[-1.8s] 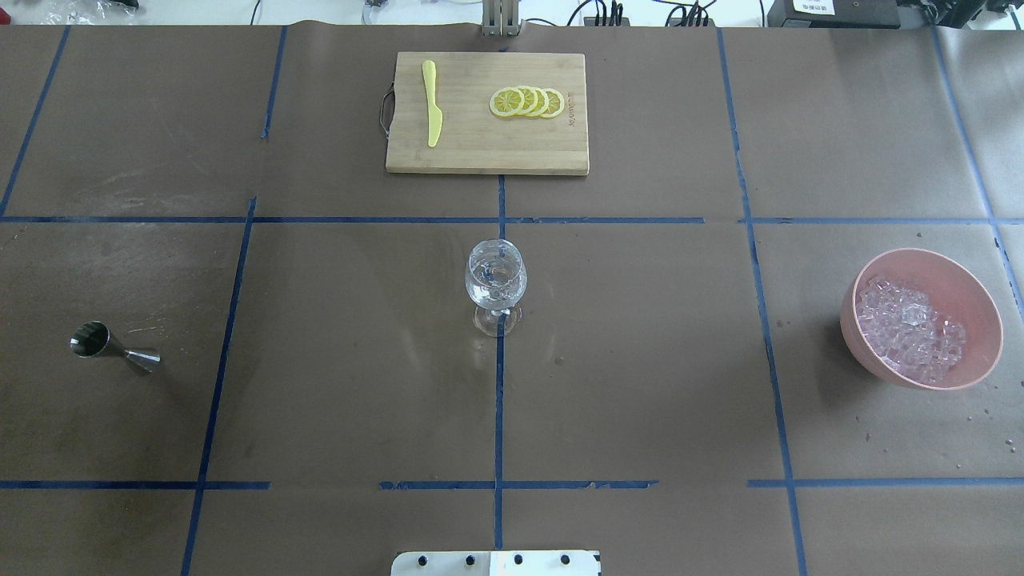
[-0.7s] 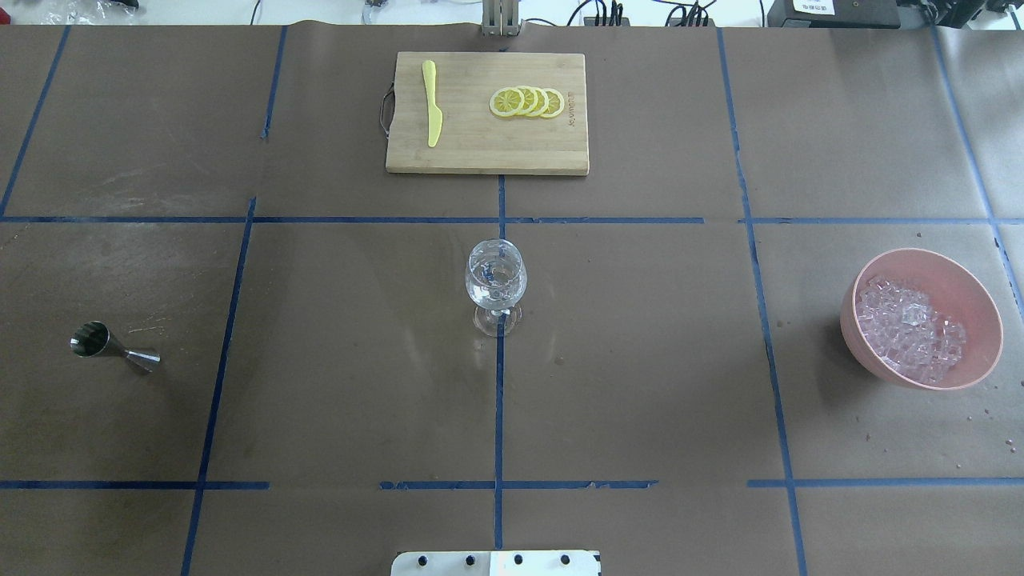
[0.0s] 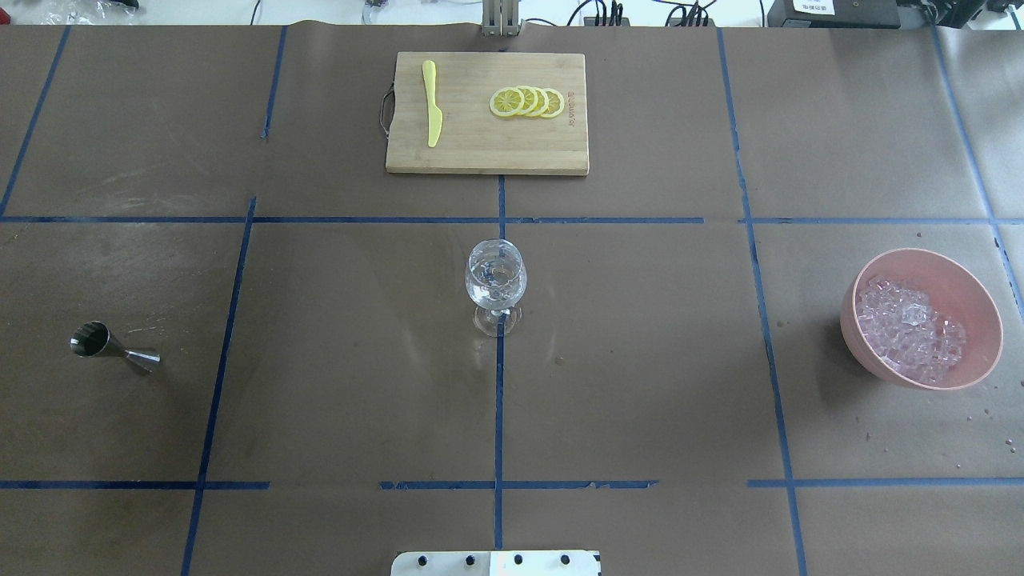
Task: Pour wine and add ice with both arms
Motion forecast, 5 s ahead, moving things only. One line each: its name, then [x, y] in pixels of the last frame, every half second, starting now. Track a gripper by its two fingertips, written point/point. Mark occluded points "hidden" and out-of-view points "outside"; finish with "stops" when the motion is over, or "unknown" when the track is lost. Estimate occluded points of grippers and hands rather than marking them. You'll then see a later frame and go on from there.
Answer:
robot's left gripper: outside outside/[34, 221] [55, 238]/[113, 259] [22, 285]/[79, 305] [10, 284]/[70, 299] [32, 302]/[94, 312] [41, 323]/[106, 335] [49, 342]/[113, 354] [59, 357]/[121, 367] [77, 359]/[138, 369] [101, 359]/[157, 368]

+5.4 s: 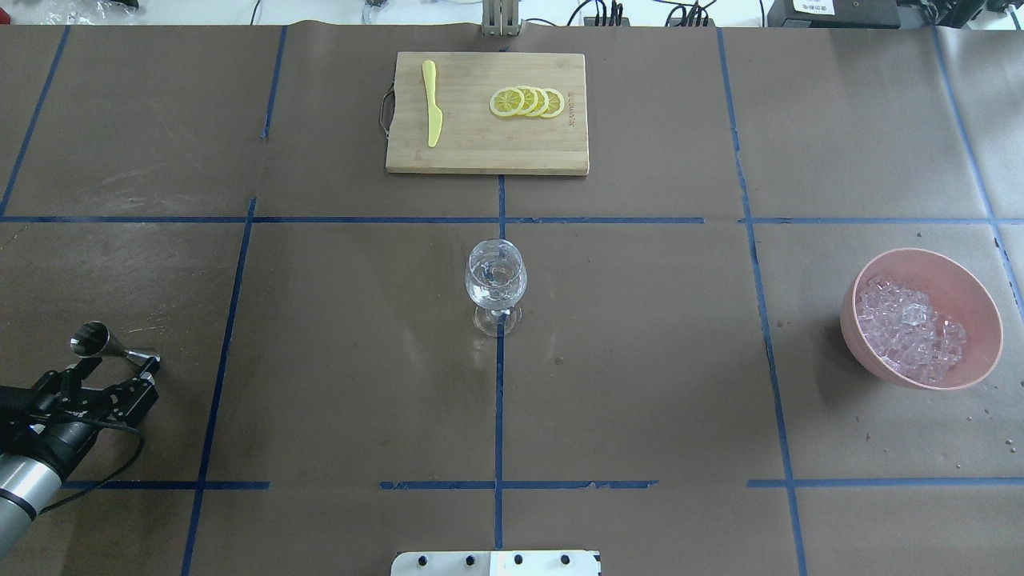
steel jigger: [114, 347] [114, 347] [114, 347] [114, 347] [114, 347] [109, 346] [105, 343] [158, 333] [231, 321] [289, 304] [342, 267]
robot's left gripper: [103, 354]/[157, 361] [101, 342]/[154, 348] [98, 332]/[143, 336] [97, 331]/[140, 335] [106, 334]/[145, 338] [121, 336]/[136, 338] [119, 331]/[133, 334] [163, 323]/[176, 328] [256, 306]/[270, 311] [307, 292]/[321, 299] [354, 259]/[368, 266]

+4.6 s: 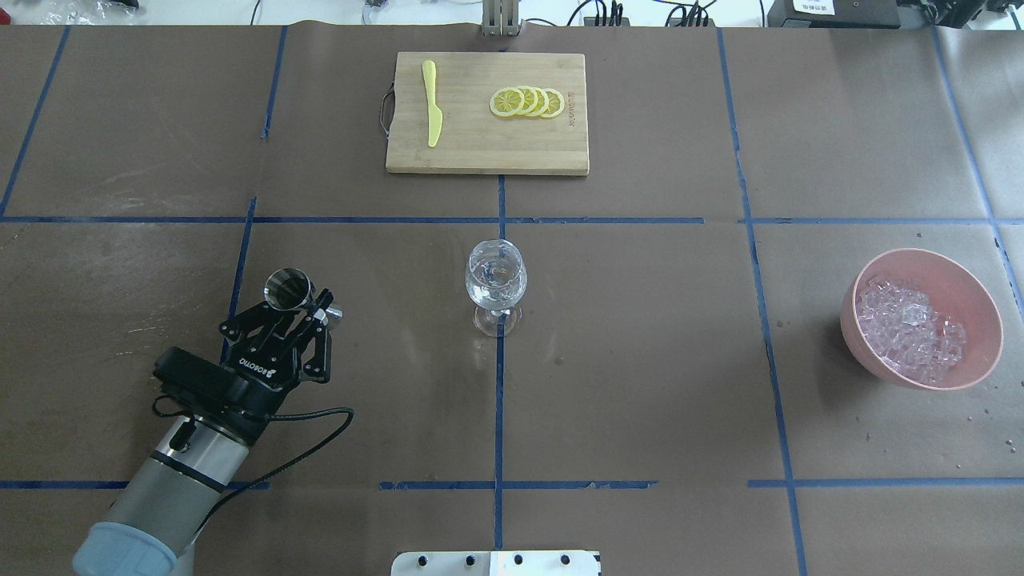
steel jigger: [301, 299] [351, 263] [382, 256] [421, 254] [436, 250] [437, 245] [437, 241] [437, 237] [436, 231] [435, 224] [424, 216]
robot's left gripper: [316, 286]/[331, 292] [363, 252]/[378, 259] [399, 251]/[411, 262] [421, 251]/[431, 265] [427, 247]/[435, 262] [432, 238]/[438, 253] [434, 235]/[439, 250] [438, 228]/[441, 244] [438, 213]/[436, 228] [437, 208]/[432, 222] [423, 201]/[422, 217]

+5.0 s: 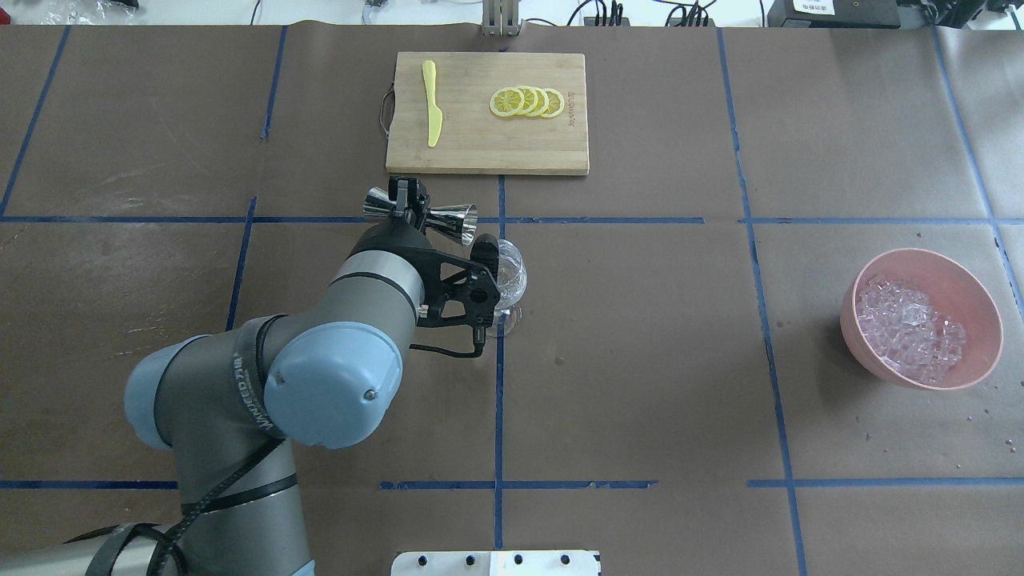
steel jigger: [421, 214] [353, 220] [263, 242] [160, 255] [111, 275] [101, 298] [94, 320] [90, 335] [86, 349] [82, 352] [84, 358]
robot's left gripper: [420, 200]/[420, 216] [345, 215]/[354, 229] [258, 241]/[271, 253] [163, 257]/[178, 265] [118, 284]/[133, 291] [119, 311]/[133, 316] [113, 315]/[127, 319] [101, 326]/[116, 328] [104, 341]/[117, 343] [98, 344]/[112, 346] [99, 349]/[113, 351]

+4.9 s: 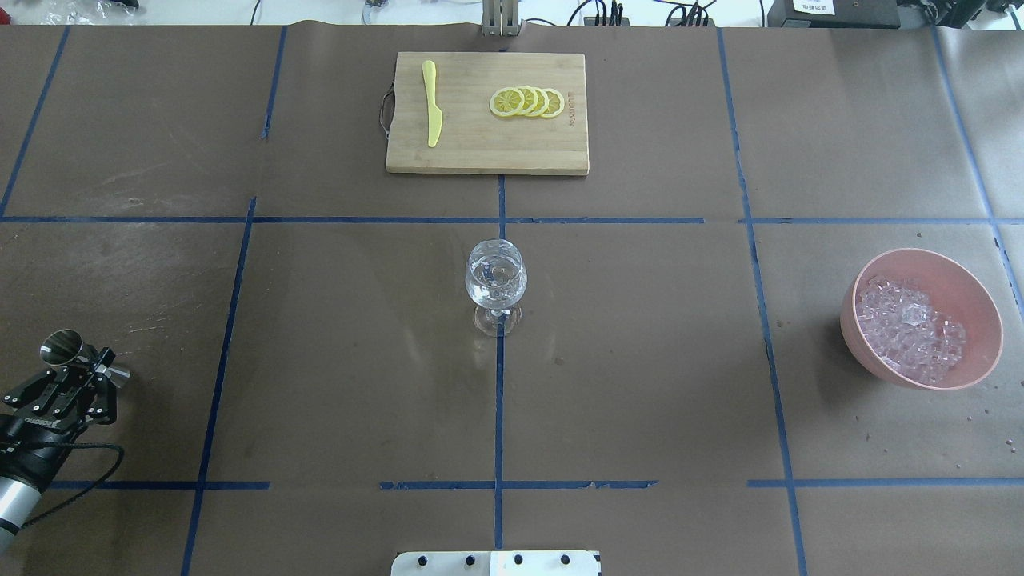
steel jigger: [83, 357] [86, 361] [87, 367] [88, 373] stops
robot's left gripper: [99, 348]/[113, 350] [102, 353]/[116, 356] [104, 357]/[118, 359] [107, 360]/[121, 362] [90, 362]/[134, 371] [81, 369]/[128, 381] [98, 386]/[140, 402] [90, 391]/[131, 409] [76, 397]/[116, 417] [45, 398]/[84, 422] [9, 383]/[49, 409]

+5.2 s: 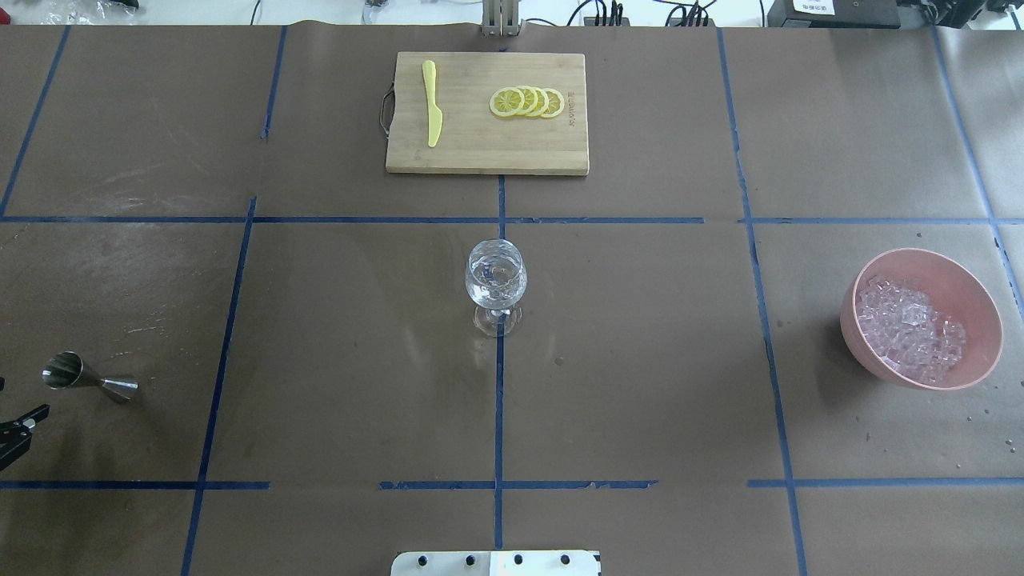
robot's left gripper: [3, 379]/[43, 405] outside/[28, 395] outside/[21, 381] outside/[15, 361] outside outside outside outside outside stops
robot's right gripper: outside outside outside outside [984, 223]/outside [926, 248]/[979, 246] [919, 258]/[977, 265] [906, 278]/[965, 294] [894, 303]/[952, 322] [902, 314]/[949, 328] [907, 320]/[932, 327]

